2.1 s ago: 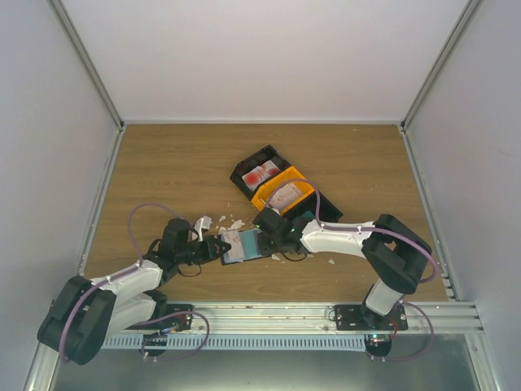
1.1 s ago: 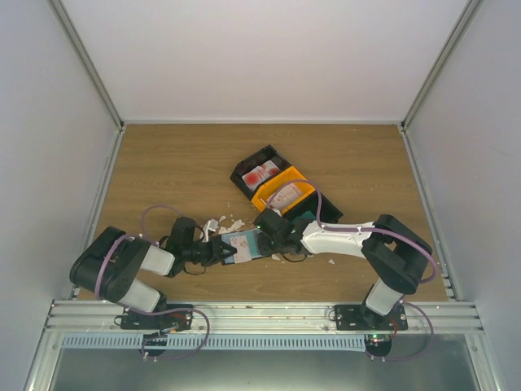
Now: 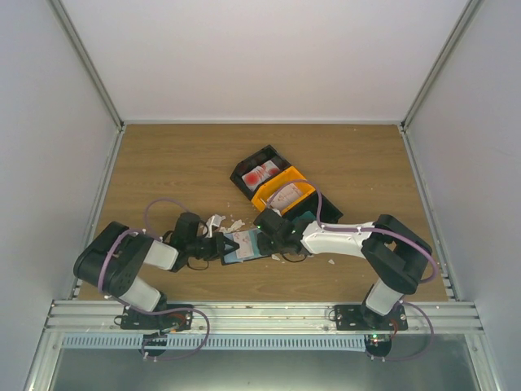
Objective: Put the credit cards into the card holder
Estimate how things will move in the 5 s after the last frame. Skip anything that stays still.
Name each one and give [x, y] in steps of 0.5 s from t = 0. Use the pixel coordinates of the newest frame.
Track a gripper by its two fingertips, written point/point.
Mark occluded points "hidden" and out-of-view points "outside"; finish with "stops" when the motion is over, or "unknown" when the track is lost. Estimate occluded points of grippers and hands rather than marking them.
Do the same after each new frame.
white patterned credit card: [243, 245] [249, 244] [253, 243] [256, 243] [256, 243] [257, 243] [258, 243] [257, 243] [257, 243] [255, 242] [252, 241]
robot's left gripper: [238, 247]/[238, 246] [243, 247]/[244, 246] [248, 247]/[250, 246] [251, 246]/[255, 245] [246, 247]/[253, 246] [246, 249]/[249, 249] [249, 249]/[250, 249] [237, 245]/[243, 245] [236, 246]/[242, 246] [226, 239]/[233, 239] [215, 244]/[223, 243]

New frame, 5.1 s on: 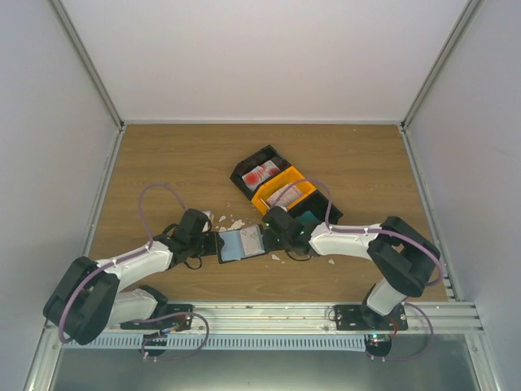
robot's left gripper: [215, 243]/[223, 242] [222, 242]/[229, 241] [231, 241]/[237, 241] [216, 241]/[223, 239] [221, 236]/[229, 235] [234, 233]/[240, 233] [237, 242]/[241, 242] [235, 242]/[239, 242] [231, 240]/[239, 240] [213, 215]/[227, 214] [203, 211]/[217, 209]
robot's right gripper: [268, 237]/[268, 237] [261, 228]/[261, 228] [245, 234]/[245, 234] [233, 245]/[236, 243] [229, 240]/[235, 237] [249, 237]/[254, 235] [255, 238]/[260, 237] [247, 238]/[257, 236] [245, 236]/[247, 236] [259, 225]/[261, 224] [251, 244]/[254, 242]

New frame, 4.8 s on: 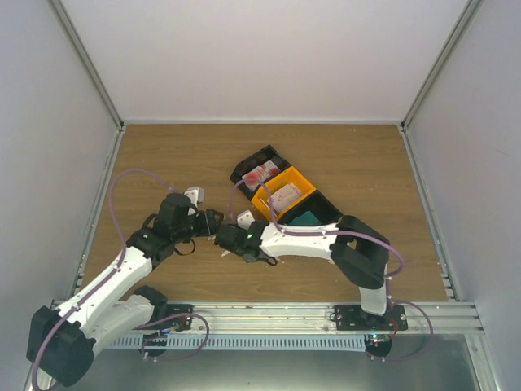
robot's left gripper: [208, 216]/[222, 215] [200, 207]/[215, 204] [202, 217]/[218, 214] [215, 251]/[227, 246] [220, 248]/[230, 244] [223, 250]/[232, 246] [226, 249]/[233, 246] stops
robot's right gripper: [258, 241]/[260, 239] [233, 253]/[243, 246] [235, 241]/[248, 235] [247, 235]/[256, 232] [254, 234]/[254, 234] [249, 238]/[249, 238] [245, 242]/[245, 242] [244, 246]/[244, 246] [243, 247]/[243, 247] [241, 250]/[241, 250] [240, 250]/[241, 249]

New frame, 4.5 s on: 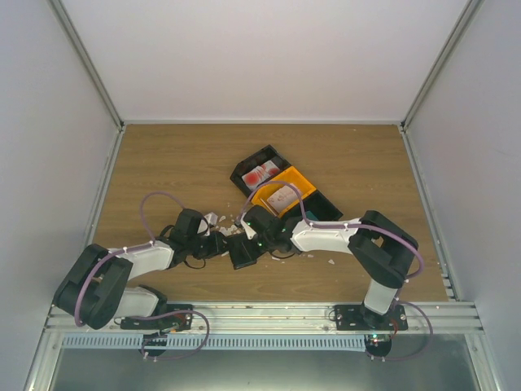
robot's left gripper: [227, 247]/[233, 245] [227, 247]/[233, 245] [228, 247]/[233, 245] [228, 247]/[233, 245] [228, 247]/[233, 245] [228, 247]/[234, 245] [228, 247]/[234, 245] [228, 247]/[233, 245] [228, 247]/[233, 245] [224, 247]/[231, 244] [208, 209]/[230, 207]
robot's right gripper: [241, 250]/[241, 250] [239, 250]/[241, 249] [243, 239]/[245, 237] [247, 245]/[249, 244] [246, 244]/[249, 242] [246, 247]/[248, 246] [245, 247]/[247, 246] [244, 247]/[247, 246] [245, 248]/[246, 247] [246, 244]/[251, 242] [280, 206]/[302, 202]

